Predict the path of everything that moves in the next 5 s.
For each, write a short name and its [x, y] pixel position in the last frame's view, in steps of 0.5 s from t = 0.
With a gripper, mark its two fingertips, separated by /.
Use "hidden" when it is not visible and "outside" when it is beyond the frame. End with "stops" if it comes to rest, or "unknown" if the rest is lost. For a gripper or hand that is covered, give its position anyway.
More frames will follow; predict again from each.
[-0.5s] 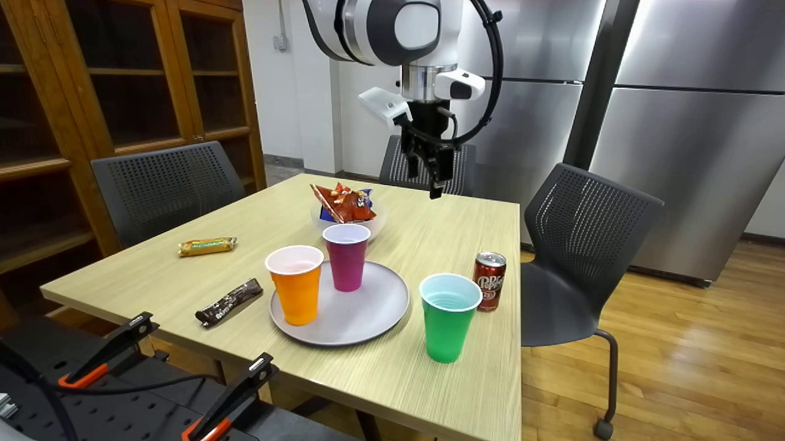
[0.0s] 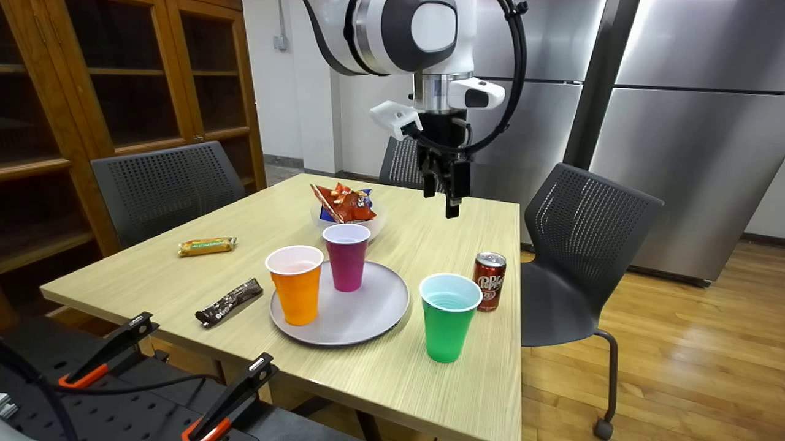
green plastic cup: [448, 318] [448, 318] [448, 318] [448, 318] [448, 318] [448, 318] [448, 318] [448, 318] [448, 312] [449, 304] [450, 295]
gripper: [453, 217]/[429, 198] [458, 236]/[436, 215] [454, 258]/[434, 234] [452, 285]/[436, 255] [454, 305]/[440, 271] [453, 319]/[442, 283] [454, 327]/[449, 291] [459, 338]/[456, 311] [461, 328]/[460, 322] [462, 319]/[462, 317] [454, 300]/[454, 298]

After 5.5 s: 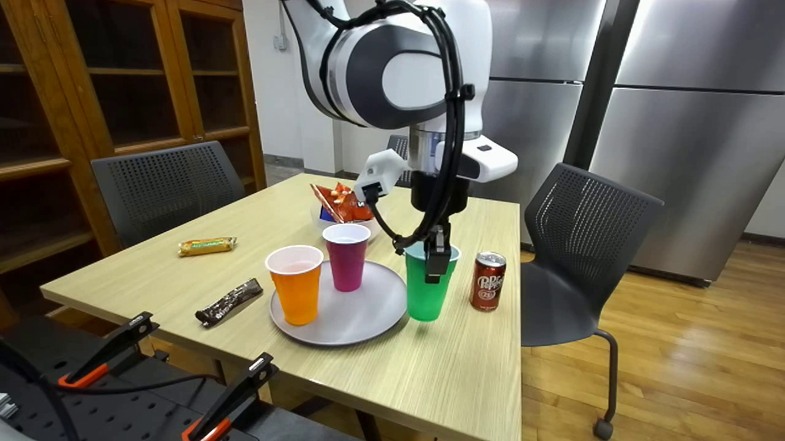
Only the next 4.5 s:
green plastic cup: [428, 281] [397, 275] [383, 278] [370, 281] [359, 285] stops
gripper: [433, 285]/[432, 283] [401, 279]/[400, 277] [380, 276]/[380, 274] [369, 280]/[368, 278] [365, 287]/[364, 286] [363, 290]/[362, 287] [370, 299]/[363, 278] [376, 296]/[364, 266] [385, 272]/[370, 242] [382, 247]/[365, 218]

